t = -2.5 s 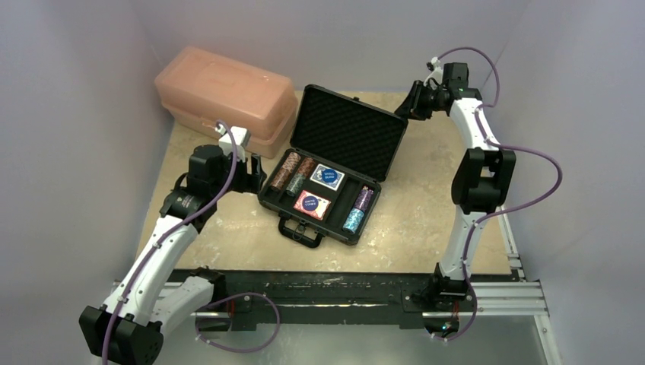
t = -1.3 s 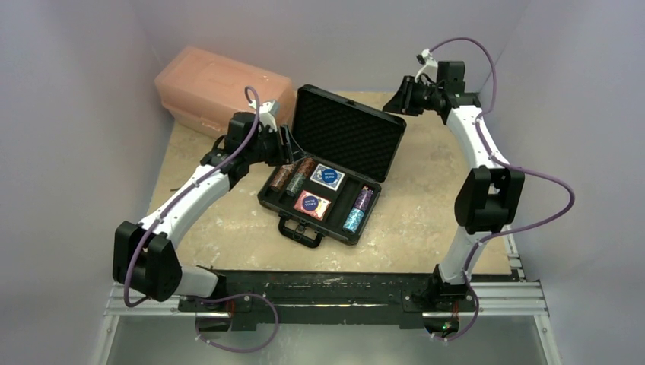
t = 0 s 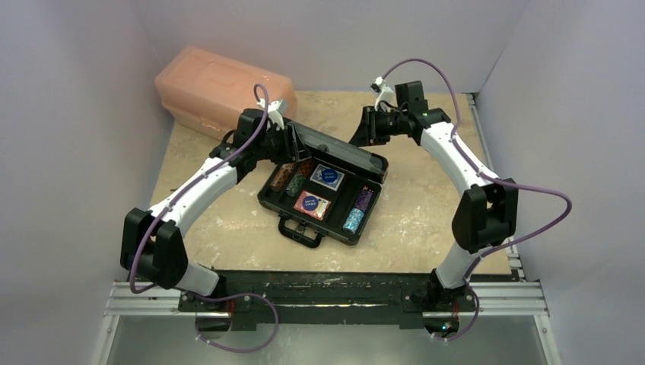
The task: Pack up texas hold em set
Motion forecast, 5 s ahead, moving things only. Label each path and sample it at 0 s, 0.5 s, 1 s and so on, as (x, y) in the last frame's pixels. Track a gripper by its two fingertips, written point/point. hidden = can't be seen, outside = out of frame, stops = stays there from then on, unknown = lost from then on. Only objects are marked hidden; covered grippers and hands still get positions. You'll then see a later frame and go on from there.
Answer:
robot's left gripper: (300, 155)/(311, 154) (291, 172)/(302, 171) (282, 181)/(293, 181) (259, 199)/(271, 199) (249, 217)/(267, 215) (243, 222)/(269, 217) (253, 234)/(272, 230) (266, 237)/(275, 235) (274, 236)/(279, 235) (279, 239)/(282, 238) (284, 240)/(285, 240)
robot's right gripper: (349, 145)/(354, 145) (343, 154)/(349, 153) (340, 158)/(348, 157) (336, 159)/(346, 157) (329, 163)/(339, 160) (317, 179)/(327, 174) (310, 190)/(320, 186) (311, 196)/(319, 193) (305, 207)/(312, 204) stops

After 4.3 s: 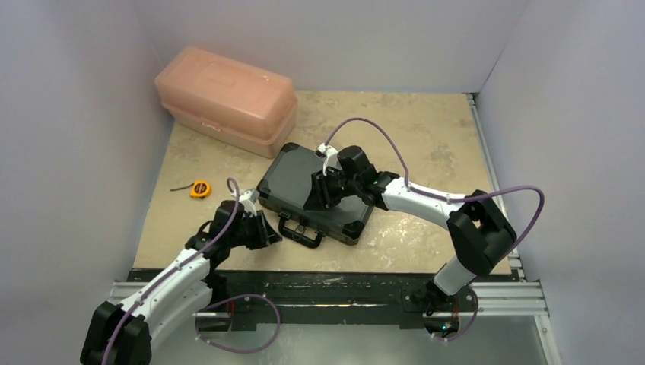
robot's left gripper: (277, 238)/(281, 238) (283, 240)/(284, 240) (288, 239)/(288, 239) (292, 240)/(293, 239) (294, 233)/(295, 233) (295, 232)/(296, 232) (299, 225)/(299, 225) stops

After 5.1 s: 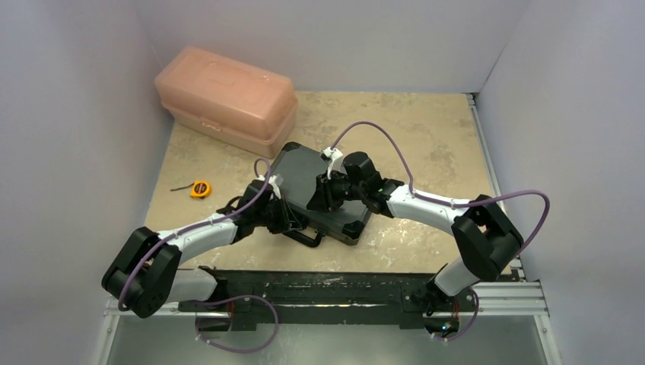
robot's left gripper: (300, 225)/(301, 225) (298, 226)/(299, 226) (294, 226)/(295, 225) (294, 221)/(294, 221) (299, 225)/(299, 225) (299, 226)/(300, 226) (300, 228)/(300, 227) (301, 229)/(302, 229) (296, 222)/(297, 222) (282, 213)/(283, 212) (246, 203)/(268, 203)
robot's right gripper: (309, 209)/(313, 206) (310, 208)/(314, 207) (311, 208)/(315, 206) (311, 208)/(315, 207) (312, 208)/(315, 207) (312, 208)/(315, 207) (312, 208)/(315, 207) (312, 208)/(315, 207) (312, 206)/(316, 205) (317, 207)/(327, 203) (319, 191)/(344, 182)

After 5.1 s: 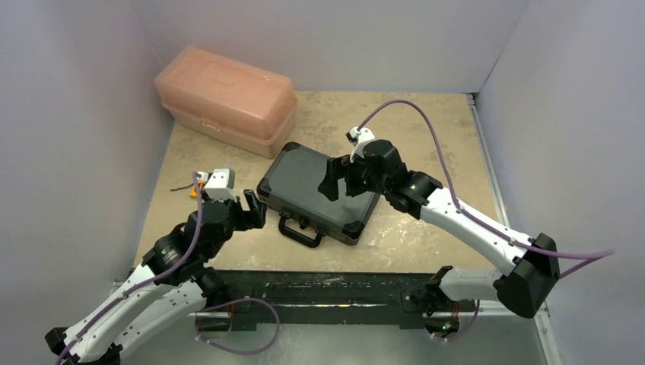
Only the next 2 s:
robot's left gripper: (240, 202)/(266, 203) (206, 189)/(241, 192) (181, 195)/(220, 193) stops
robot's right gripper: (320, 187)/(346, 178) (337, 162)/(365, 155) (362, 159)/(390, 159) (393, 162)/(419, 166) (391, 165)/(417, 171)

